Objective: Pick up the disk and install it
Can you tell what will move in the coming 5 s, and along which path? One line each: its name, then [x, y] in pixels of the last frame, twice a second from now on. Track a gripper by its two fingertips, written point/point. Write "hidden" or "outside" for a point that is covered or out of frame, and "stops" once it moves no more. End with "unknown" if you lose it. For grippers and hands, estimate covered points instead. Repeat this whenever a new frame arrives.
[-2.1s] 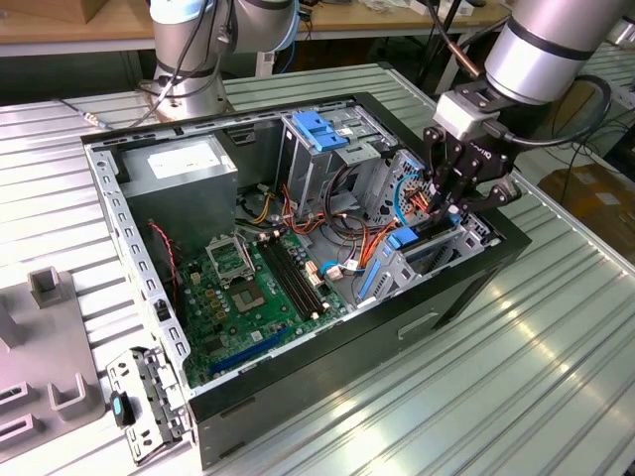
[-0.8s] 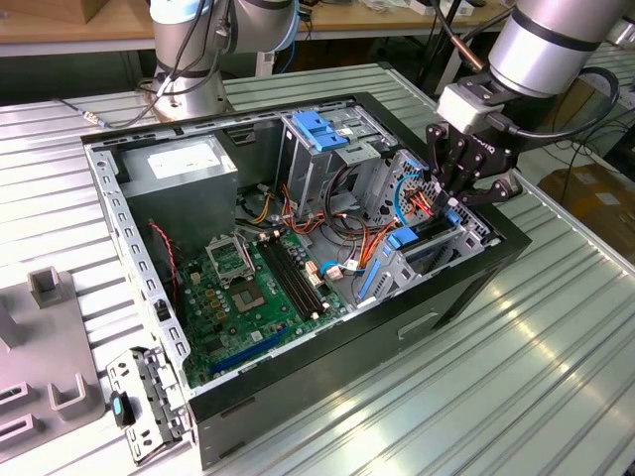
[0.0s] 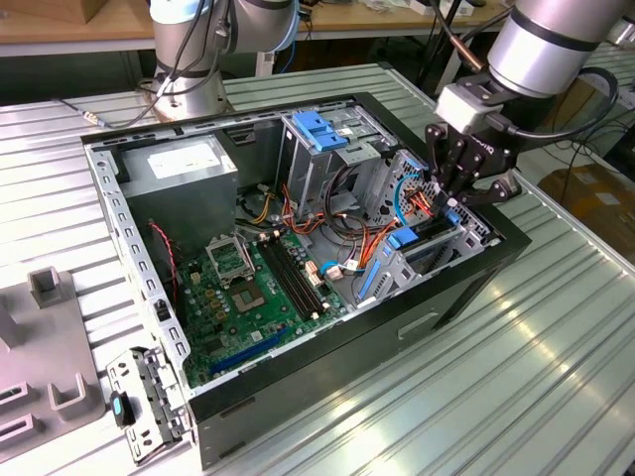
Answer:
gripper: [440, 209]/[440, 209] [439, 209]/[439, 209] [441, 205]/[442, 206] [445, 175]/[445, 176] [439, 170]/[439, 170] [434, 168]/[434, 168] [431, 166]/[431, 166] [428, 166]/[430, 168] [422, 162]/[430, 169] stops

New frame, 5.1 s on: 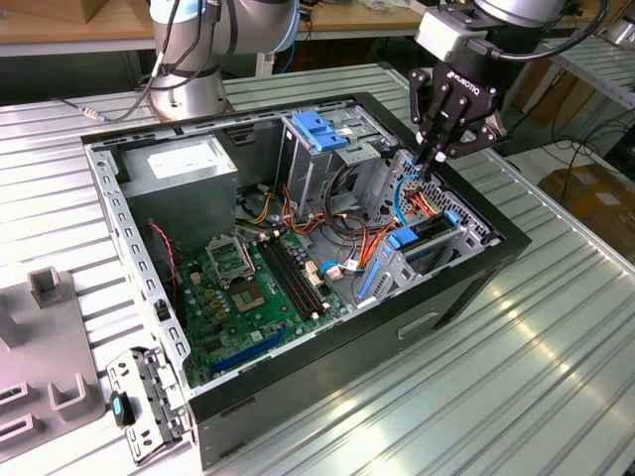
gripper: [422, 162]/[429, 169] [421, 161]/[430, 169] [418, 159]/[430, 170] [417, 165]/[429, 176] [422, 172]/[424, 175] [424, 177]/[425, 177] [424, 180]/[428, 184] [424, 185]/[429, 189] [422, 187]/[431, 194] [424, 191]/[428, 194] [427, 194]/[430, 197]

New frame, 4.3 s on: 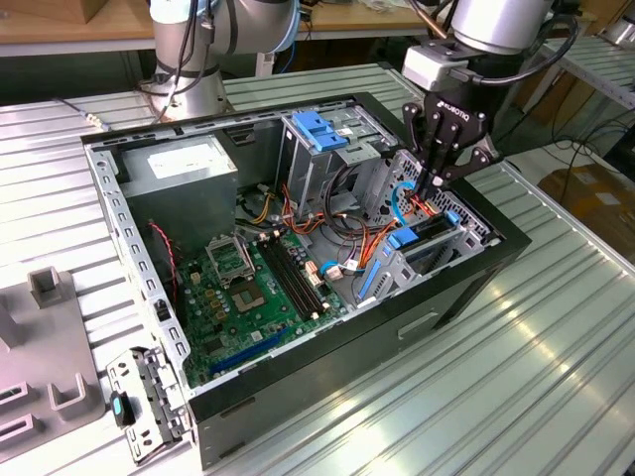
gripper: [424, 190]/[428, 194] [425, 192]/[429, 195] [429, 197]/[432, 200] [428, 200]/[432, 203] [428, 205]/[431, 208] [429, 208]/[432, 212] [428, 209]/[431, 212] [427, 209]/[430, 212] [427, 210]/[430, 213] [429, 212]/[432, 216] [430, 214]/[434, 217]

